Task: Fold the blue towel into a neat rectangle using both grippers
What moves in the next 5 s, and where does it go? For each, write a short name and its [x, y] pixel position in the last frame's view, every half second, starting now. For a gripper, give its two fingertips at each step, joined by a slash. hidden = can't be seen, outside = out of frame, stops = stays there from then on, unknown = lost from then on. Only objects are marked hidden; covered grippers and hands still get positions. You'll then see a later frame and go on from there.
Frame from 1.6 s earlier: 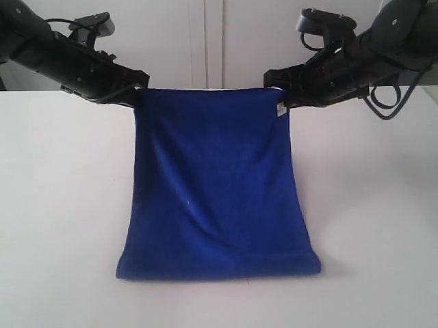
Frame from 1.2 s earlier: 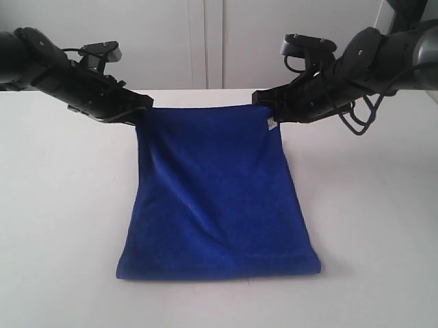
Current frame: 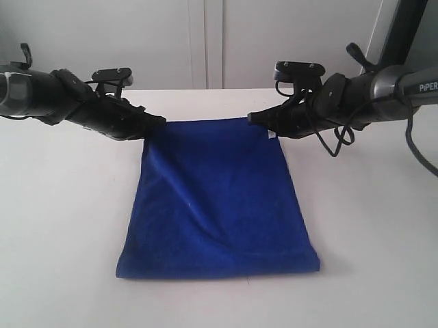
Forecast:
robot's left gripper: [155, 91]/[158, 91] [156, 89]/[159, 89] [156, 89]/[159, 89] [156, 89]/[159, 89] [156, 89]/[159, 89] [154, 90]/[162, 89] [147, 89]/[168, 87] [144, 67]/[151, 66] [165, 104]/[166, 104] [164, 110]/[166, 109] [164, 110]/[166, 110]
robot's right gripper: [275, 128]/[275, 128] [276, 127]/[276, 127] [277, 127]/[278, 127] [282, 127]/[282, 127] [281, 126]/[282, 126] [282, 125]/[283, 125] [271, 129]/[296, 123] [282, 144]/[286, 143] [283, 150]/[283, 150] [270, 163]/[270, 163] [277, 173]/[277, 173]

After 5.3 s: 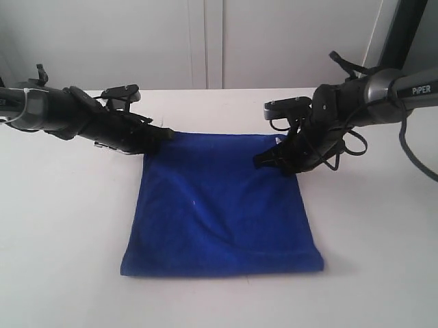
robot's left gripper: [164, 110]/[166, 110] [166, 109]/[168, 109] [172, 83]/[174, 83] [179, 147]/[181, 147] [177, 175]/[179, 176] [176, 191]/[178, 191] [175, 191]/[177, 192] [174, 193]/[176, 193] [173, 193]/[175, 194] [170, 189]/[172, 190] [169, 158]/[172, 159]
robot's right gripper: [286, 174]/[286, 174] [286, 172]/[286, 172] [282, 154]/[282, 154] [301, 200]/[301, 200] [287, 198]/[287, 198] [286, 194]/[286, 194] [288, 204]/[288, 203] [299, 203]/[299, 203] [299, 201]/[299, 201] [303, 178]/[303, 178] [319, 198]/[319, 198]

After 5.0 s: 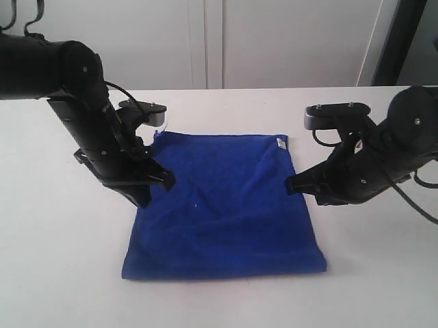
robot's left gripper: [169, 158]/[172, 159] [160, 191]/[162, 192] [163, 204]/[165, 206] [174, 206]/[176, 208] [171, 217]/[172, 218] [169, 216]/[170, 218] [154, 195]/[155, 197] [162, 209]/[163, 212] [165, 203]/[170, 234] [170, 213]/[174, 244] [173, 209]/[177, 240]
robot's right gripper: [319, 198]/[319, 198] [313, 221]/[313, 221] [311, 232]/[311, 232] [305, 256]/[305, 256] [307, 264]/[307, 264] [306, 262]/[306, 262] [313, 239]/[313, 239] [319, 258]/[319, 248] [320, 275]/[317, 249] [314, 281]/[310, 255] [313, 284]/[309, 259]

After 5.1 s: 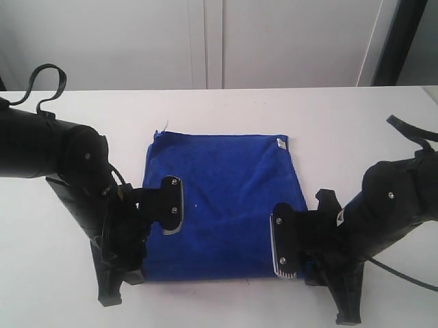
blue towel: [222, 208] [222, 208] [222, 209] [215, 225] [217, 215] [216, 207] [214, 200] [215, 193] [217, 186] [216, 178] [216, 178]
robot's left gripper: [174, 208]/[178, 239] [174, 220]/[177, 250] [177, 228]/[178, 233] [161, 253]/[161, 258] [164, 219]/[164, 224] [166, 173]/[167, 178] [159, 140]/[160, 144] [168, 114]/[170, 118] [179, 104]/[181, 108] [174, 94]/[176, 97] [177, 96]/[179, 100]
robot's right gripper: [313, 285]/[309, 259] [313, 287]/[309, 262] [311, 279]/[310, 277] [324, 287]/[323, 286] [321, 265]/[320, 263] [295, 196]/[295, 195] [285, 180]/[286, 179] [284, 152]/[285, 151] [278, 135]/[279, 134] [280, 133]/[281, 133] [279, 132]/[281, 128]

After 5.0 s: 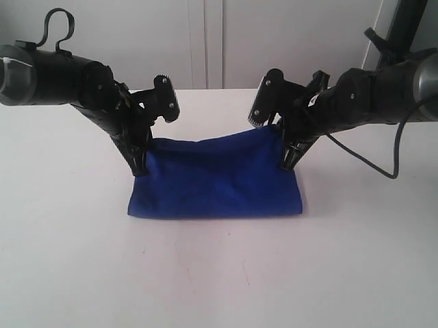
blue towel: [216, 178] [216, 182] [216, 182] [216, 182] [216, 182] [216, 182] [217, 185] [226, 196] [231, 203] stops
robot's left gripper: [177, 96]/[179, 100] [172, 86]/[183, 112] [172, 98]/[176, 103] [145, 98]/[147, 99] [159, 99]/[161, 99] [177, 144]/[179, 144] [178, 155]/[180, 155] [188, 168]/[190, 168] [195, 179]/[197, 179] stops
robot's right gripper: [279, 132]/[281, 128] [276, 139]/[284, 120] [279, 131]/[281, 129] [284, 140]/[285, 140] [286, 152]/[286, 152] [275, 186]/[275, 186] [277, 197]/[277, 197] [292, 210]/[292, 210] [301, 221]/[301, 221] stops

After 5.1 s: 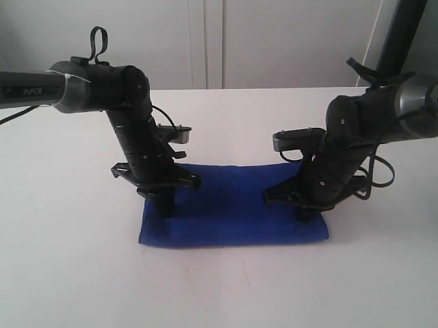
robot's left gripper: [194, 175]/[196, 176] [189, 139]/[191, 139] [149, 99]/[152, 99] [64, 92]/[67, 92] outside outside outside stops
robot's right gripper: [300, 217]/[300, 217] [301, 178]/[301, 178] [328, 179]/[328, 179] [362, 181]/[362, 181] [405, 165]/[406, 165] outside outside outside outside outside outside

